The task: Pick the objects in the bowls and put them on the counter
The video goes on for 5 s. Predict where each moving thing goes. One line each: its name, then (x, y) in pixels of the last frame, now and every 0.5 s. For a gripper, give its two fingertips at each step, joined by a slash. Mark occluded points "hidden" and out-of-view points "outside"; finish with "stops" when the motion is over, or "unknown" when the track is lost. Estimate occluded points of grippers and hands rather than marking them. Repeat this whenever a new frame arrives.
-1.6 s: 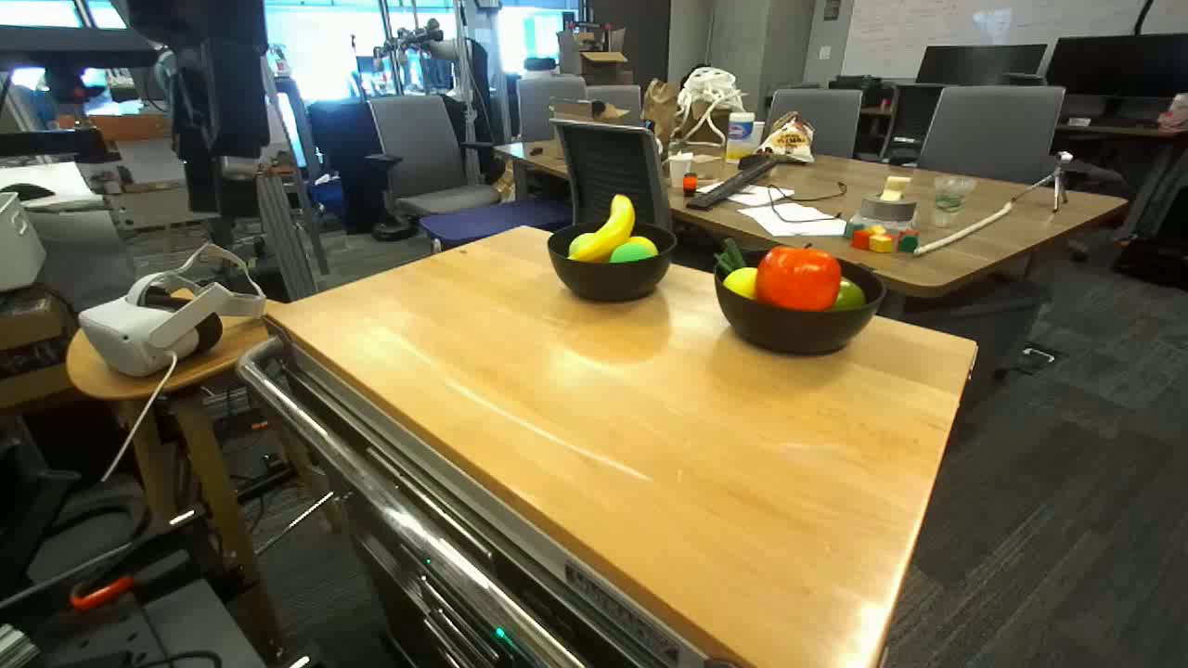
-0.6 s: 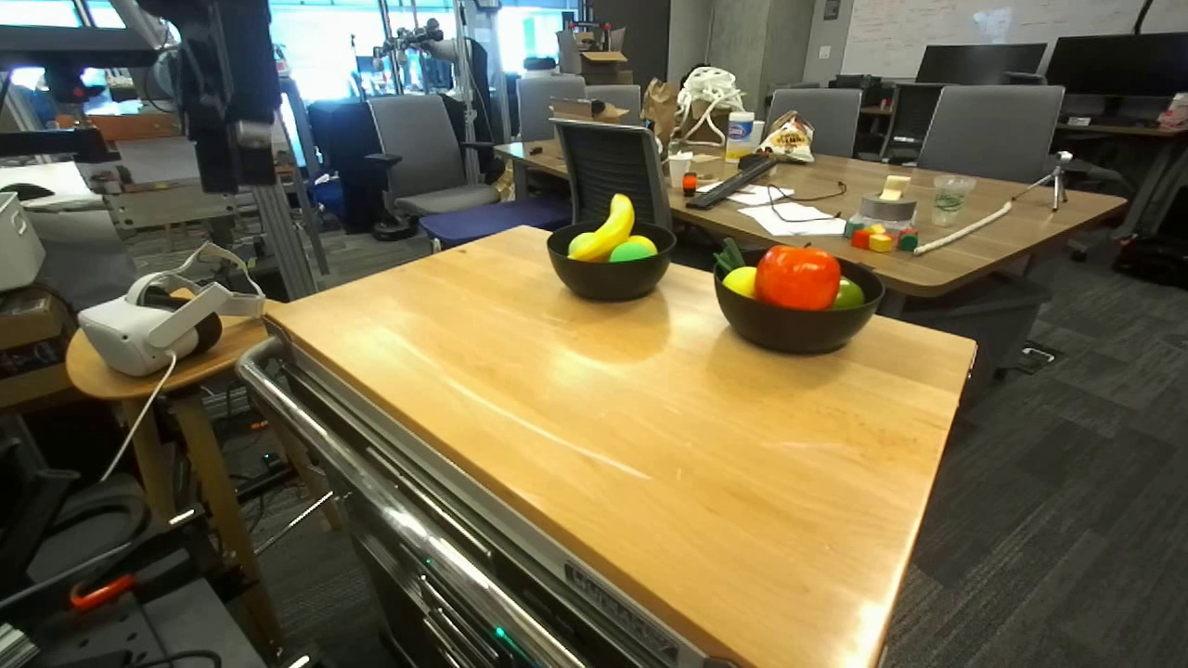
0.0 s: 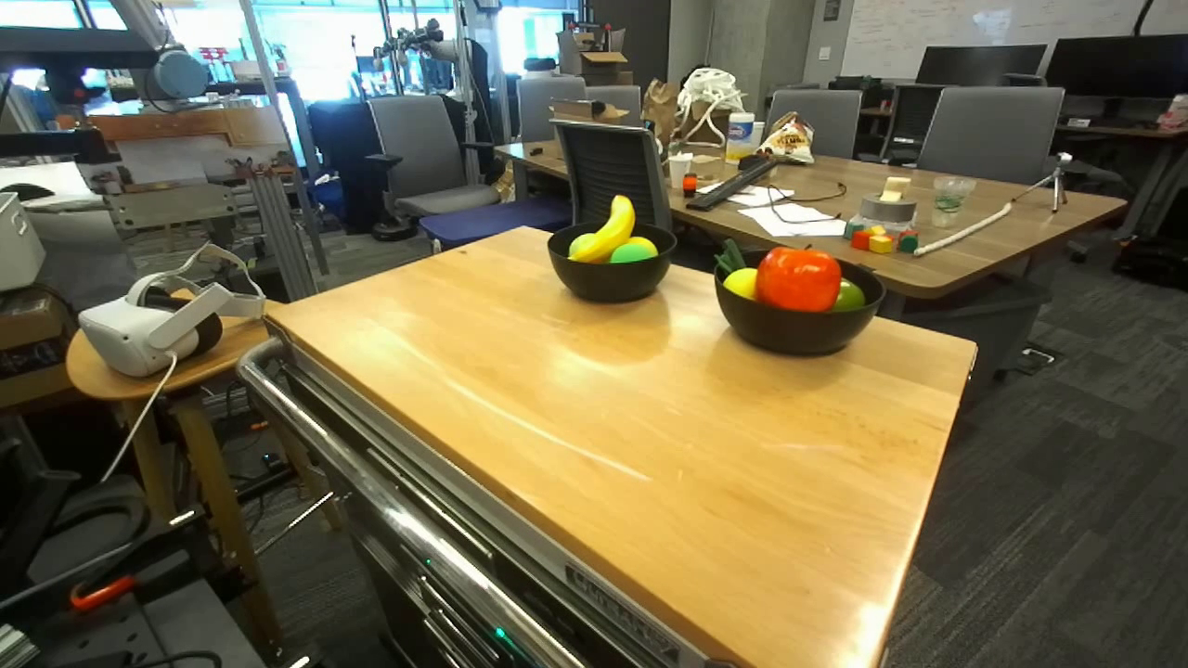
yellow banana: (609, 230) (609, 230) (609, 230) (609, 230) (609, 230) (609, 230) (608, 231) (607, 232) (600, 230) (587, 228) (574, 225)
round green fruit: (631, 262) (631, 262) (631, 262) (631, 262) (631, 262) (631, 262) (631, 262) (631, 262) (626, 264) (616, 267) (606, 270)
gripper: outside outside/(233, 3) outside outside/(416, 25) (580, 72)/(502, 96) (599, 185)/(535, 188) (605, 189)/(541, 193) (633, 233)/(572, 238) (648, 241)/(608, 244) (653, 243)/(626, 244) (617, 233)/(591, 234)

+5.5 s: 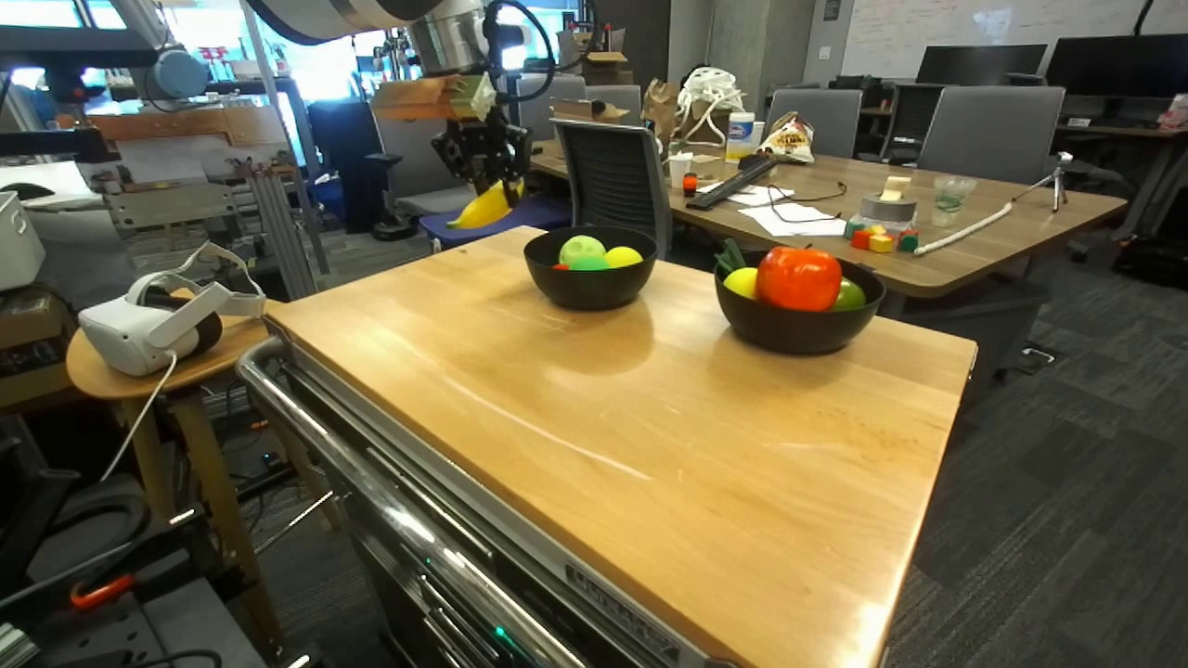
yellow banana: (486, 206) (467, 260) stops
round green fruit: (588, 275) (588, 275) (588, 275) (588, 275) (588, 275) (588, 275) (584, 274) (569, 264) (542, 245) (516, 226) (496, 237)
yellow lemon: (622, 265) (622, 265) (622, 265) (622, 265) (622, 265) (622, 265) (623, 264) (618, 265) (604, 270) (591, 274) (588, 275)
gripper: (515, 207)/(491, 207) (488, 267)/(467, 265) (519, 235)/(475, 232) (592, 189)/(539, 192) (615, 234)/(558, 233) (611, 261)/(555, 258) (607, 279)/(553, 275) (599, 280)/(568, 277) (559, 197)/(532, 199) (522, 214)/(495, 217) (511, 230)/(483, 231)

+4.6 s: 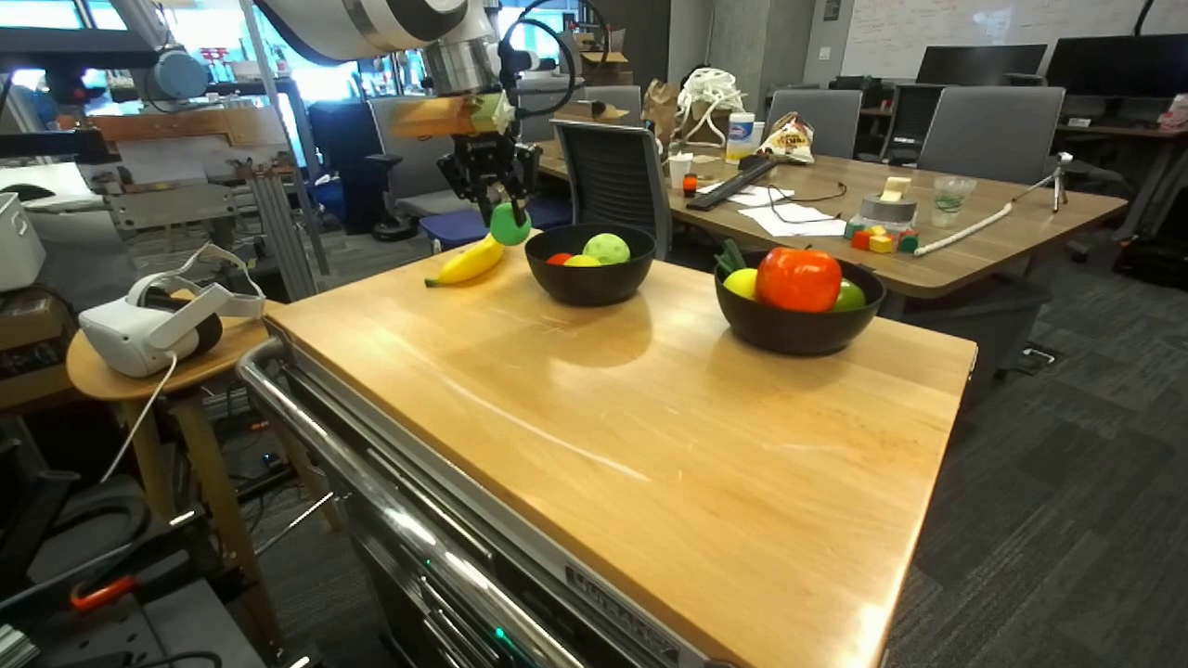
round green fruit: (510, 223) (492, 240) (474, 257) (482, 272) (505, 271) stops
light green apple: (605, 256) (605, 256) (605, 256) (605, 256) (605, 256) (605, 256) (605, 256) (605, 256) (605, 256) (602, 256) (589, 227)
gripper: (521, 223)/(494, 226) (506, 223)/(477, 225) (482, 256)/(456, 255) (507, 234)/(460, 232) (549, 157)/(494, 167) (595, 204)/(538, 207) (605, 240)/(551, 236) (623, 251)/(573, 246) (626, 267)/(577, 256) (617, 285)/(588, 278) (601, 260)/(581, 256)

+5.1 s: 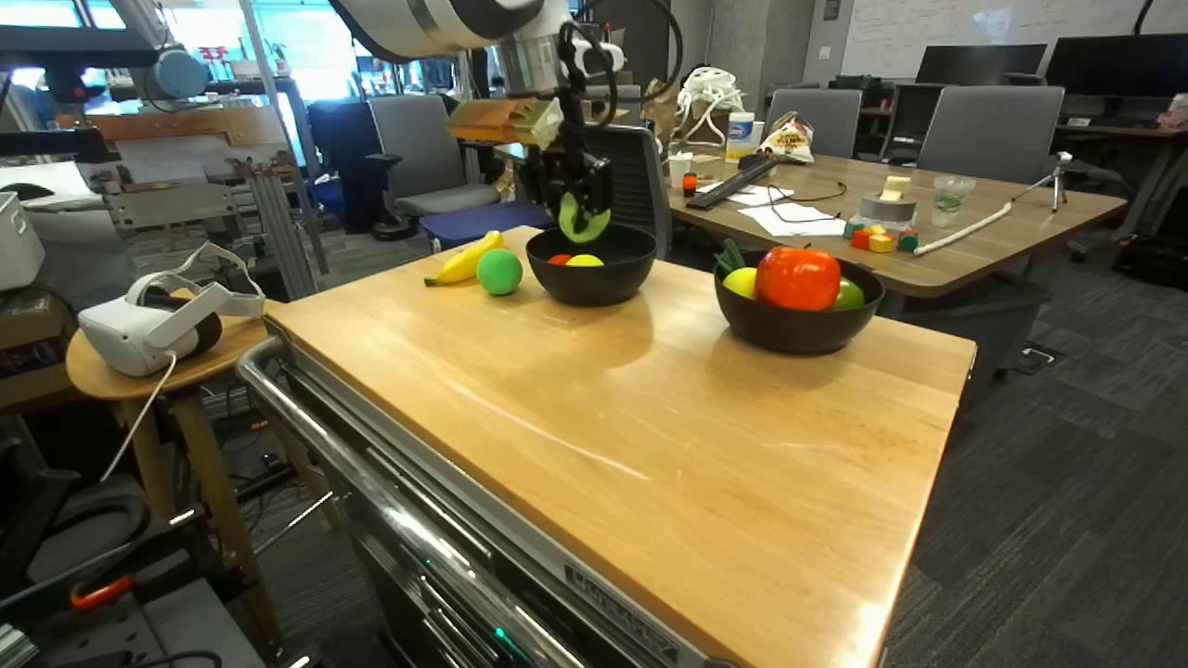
light green apple: (585, 217) (439, 202) (392, 234) (369, 279) (380, 270) (361, 269) (343, 280) (350, 278) stops
yellow lemon: (585, 275) (594, 275) (596, 275) (596, 275) (596, 275) (596, 275) (596, 275) (592, 276) (590, 278) (593, 282) (610, 278)
gripper: (583, 238)/(568, 236) (449, 210)/(441, 211) (336, 280)/(328, 279) (358, 300)/(329, 294) (416, 210)/(365, 205) (539, 179)/(489, 172) (585, 231)/(545, 214) (593, 260)/(565, 239) (588, 269)/(562, 253) (606, 263)/(575, 260) (610, 270)/(577, 270)

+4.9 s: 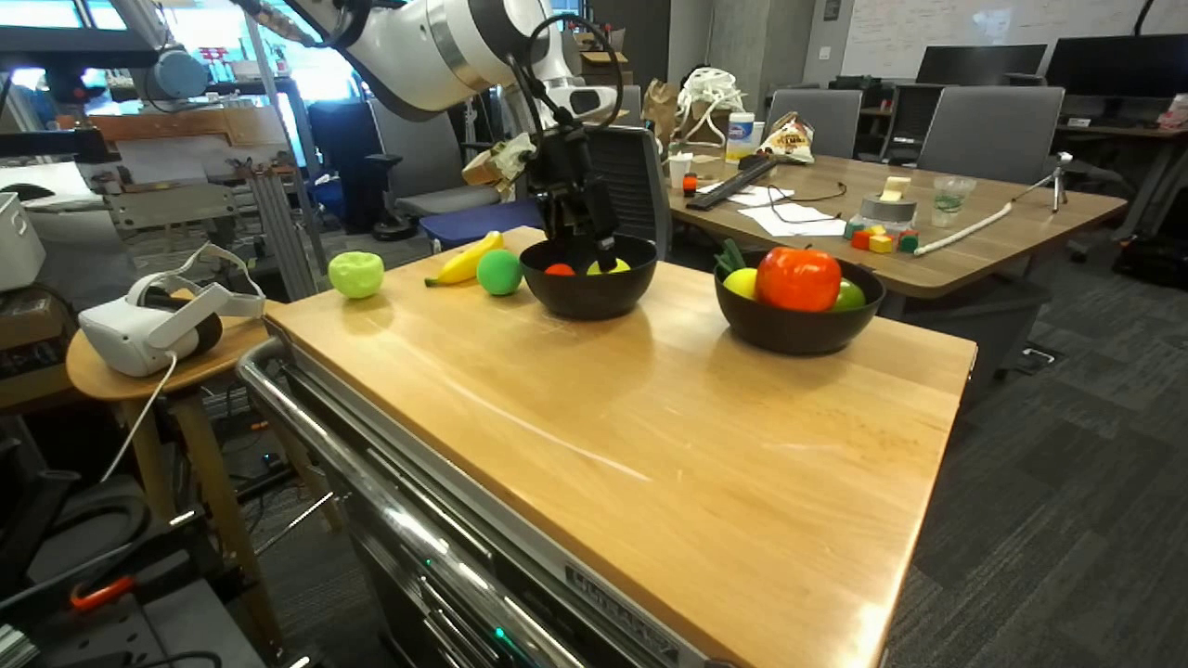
yellow lemon: (609, 278) (619, 277) (620, 277) (620, 278) (620, 278) (618, 277) (611, 260) (575, 195) (454, 215) (394, 278) (391, 298)
gripper: (609, 270)/(576, 270) (619, 269)/(583, 272) (621, 259)/(585, 262) (644, 247)/(608, 247) (649, 270)/(615, 265) (634, 302)/(605, 293) (630, 295)/(614, 289) (595, 223)/(579, 219) (468, 237)/(456, 228) (397, 314)/(386, 300) (414, 305)/(386, 281)

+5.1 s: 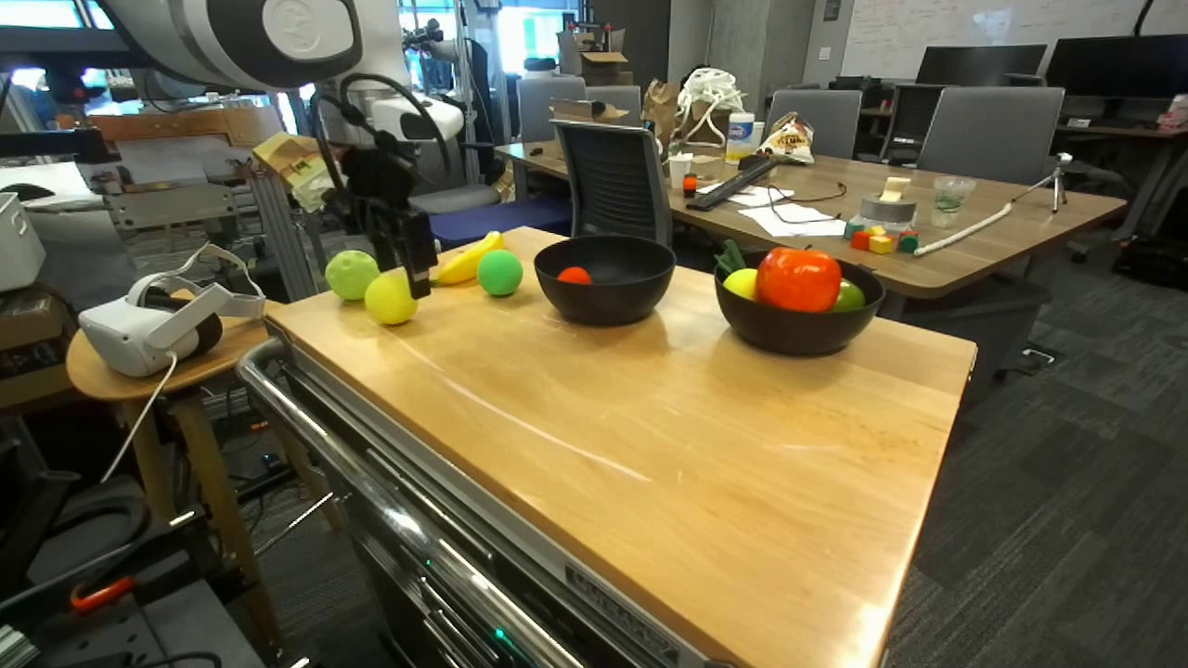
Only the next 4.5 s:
small red fruit: (574, 282) (574, 282) (574, 282) (574, 282) (574, 282) (575, 284) (583, 284) (581, 287) (586, 283) (576, 198)
gripper: (421, 296)/(389, 272) (507, 206)/(464, 189) (592, 199)/(550, 179) (600, 223)/(560, 201) (614, 264)/(579, 236) (604, 306)/(578, 270) (607, 309)/(582, 274) (599, 317)/(583, 294) (605, 307)/(594, 292) (617, 216)/(600, 206)

